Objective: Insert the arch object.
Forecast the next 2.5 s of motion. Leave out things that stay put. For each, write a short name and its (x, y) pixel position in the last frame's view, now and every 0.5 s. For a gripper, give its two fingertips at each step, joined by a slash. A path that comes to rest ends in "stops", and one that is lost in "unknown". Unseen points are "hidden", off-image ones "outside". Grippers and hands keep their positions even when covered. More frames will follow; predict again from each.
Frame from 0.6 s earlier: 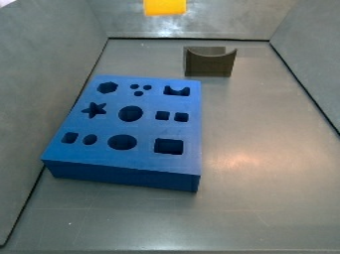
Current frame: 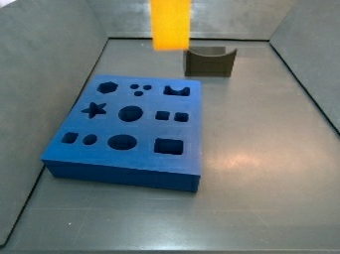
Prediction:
yellow arch block: (171, 24) (174, 44) (178, 61) (179, 65) (180, 71) (181, 76)
robot gripper: outside outside (161, 57)/(195, 59) (162, 61)/(195, 64) (164, 69)/(196, 72) (165, 77)/(197, 80)

